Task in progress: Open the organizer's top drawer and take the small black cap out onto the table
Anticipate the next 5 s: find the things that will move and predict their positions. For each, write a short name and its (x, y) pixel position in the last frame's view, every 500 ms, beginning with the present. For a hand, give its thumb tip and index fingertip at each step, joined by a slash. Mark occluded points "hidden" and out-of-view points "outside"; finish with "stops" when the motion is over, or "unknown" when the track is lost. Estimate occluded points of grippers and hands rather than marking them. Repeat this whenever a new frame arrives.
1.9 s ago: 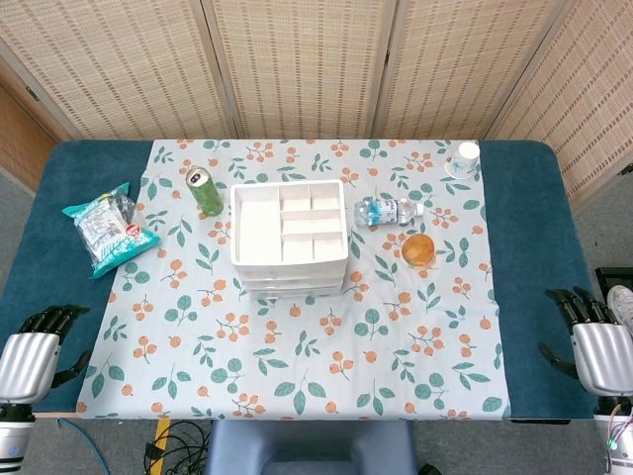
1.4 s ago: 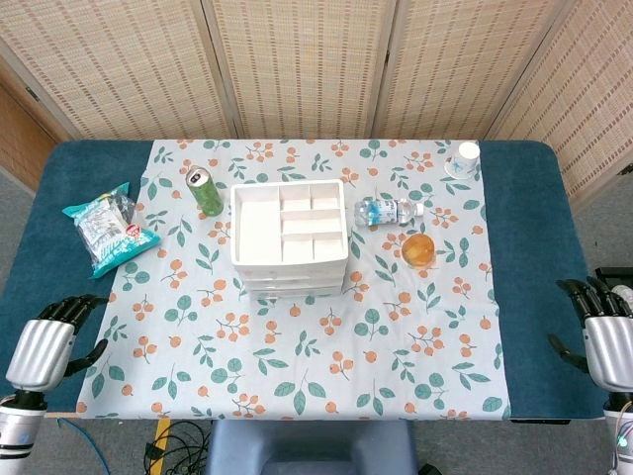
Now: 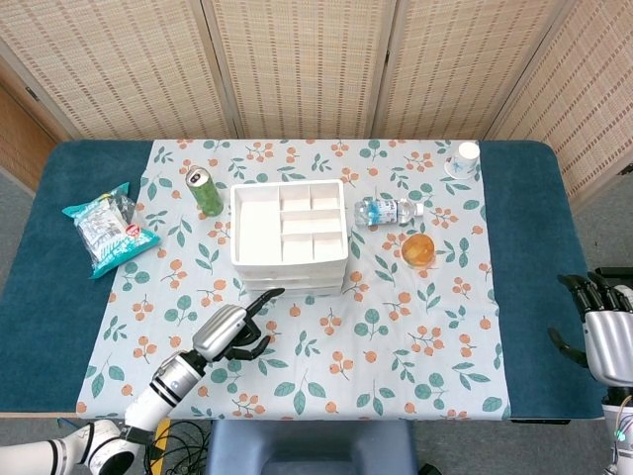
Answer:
clear plastic drawer: (291, 240) (291, 240) (291, 240) (291, 240) (291, 240) (293, 247) (295, 257) (296, 265) (296, 271) stops
left robot hand: (269, 336)/(284, 290) (289, 332)/(300, 286) (298, 323)/(304, 277) (302, 318)/(308, 275) (304, 314)/(309, 274) (304, 318)/(311, 281) (304, 328)/(313, 290) (304, 337)/(314, 300) (303, 347)/(315, 306) (299, 354)/(311, 310) (288, 359)/(299, 309)

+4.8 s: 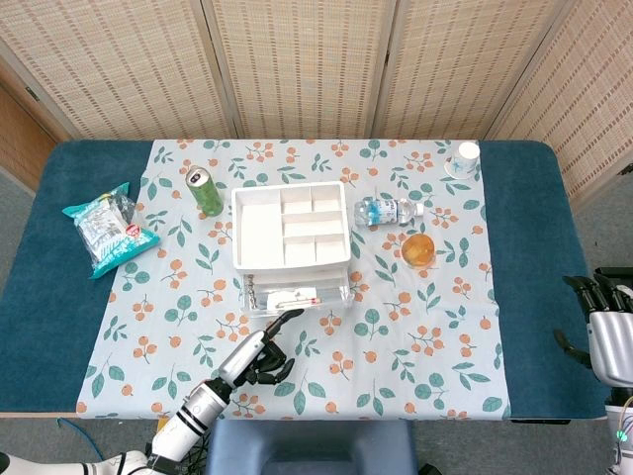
clear plastic drawer: (296, 275) (296, 275) (296, 275) (296, 273) (297, 283) (299, 292) (301, 300) stops
small black cap: hidden hidden hidden hidden (323, 272) (326, 278) (328, 284) stops
left robot hand: (293, 359)/(304, 311) (278, 357)/(291, 307) (275, 345)/(291, 299) (277, 339)/(295, 303) (277, 351)/(297, 315) (279, 363)/(300, 326) (280, 371)/(302, 335) (279, 374)/(301, 333) (265, 363)/(285, 313) (255, 335)/(277, 300) (267, 317)/(297, 301)
right robot hand: (555, 331)/(564, 277) (550, 330)/(558, 278) (555, 324)/(563, 271) (558, 324)/(568, 271) (559, 325)/(569, 273) (561, 326)/(572, 273) (563, 327)/(573, 274) (563, 326)/(574, 274) (564, 322)/(574, 270) (567, 310)/(576, 255) (567, 300)/(576, 244)

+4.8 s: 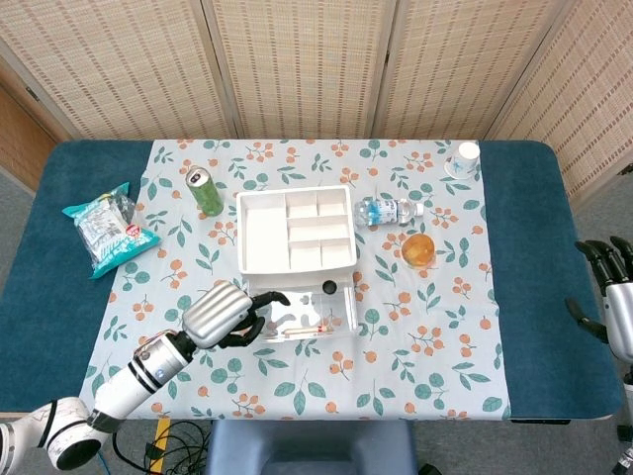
small black cap: (329, 287) (329, 287) (329, 287) (329, 287) (329, 287) (329, 287) (326, 290) (317, 296) (307, 301) (302, 303) (302, 303)
left robot hand: (263, 318)/(290, 304) (273, 316)/(305, 298) (283, 315)/(316, 295) (294, 313)/(324, 291) (300, 311)/(329, 287) (301, 311)/(329, 288) (300, 311)/(325, 290) (295, 312)/(316, 295) (289, 313)/(306, 300) (288, 310)/(304, 298) (288, 309)/(308, 291)
right robot hand: (567, 299)/(576, 242) (567, 301)/(576, 245) (568, 302)/(577, 246) (570, 303)/(580, 247) (573, 304)/(583, 249) (575, 306)/(586, 249) stops

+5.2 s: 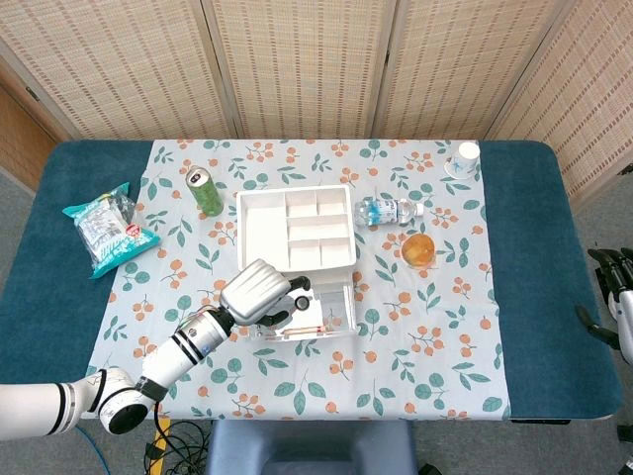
small black cap: (302, 303) (302, 303) (301, 302) (301, 302) (300, 302) (298, 300) (296, 300) (284, 299) (246, 299) (207, 313) (191, 332)
left robot hand: (287, 314)/(308, 288) (294, 317)/(316, 294) (295, 312)/(316, 292) (297, 310)/(315, 293) (296, 309)/(313, 293) (294, 307)/(308, 292) (292, 306)/(305, 292) (279, 305)/(291, 291) (242, 306)/(252, 291) (203, 319)/(212, 304) (188, 339)/(196, 323)
right robot hand: (577, 307)/(589, 251) (579, 308)/(590, 252) (581, 309)/(594, 254) (583, 310)/(595, 254) (584, 311)/(597, 255) (586, 312)/(599, 256) (587, 312)/(600, 256) (585, 312)/(599, 256) (581, 311)/(594, 256) (575, 310)/(587, 255) (573, 310)/(585, 255)

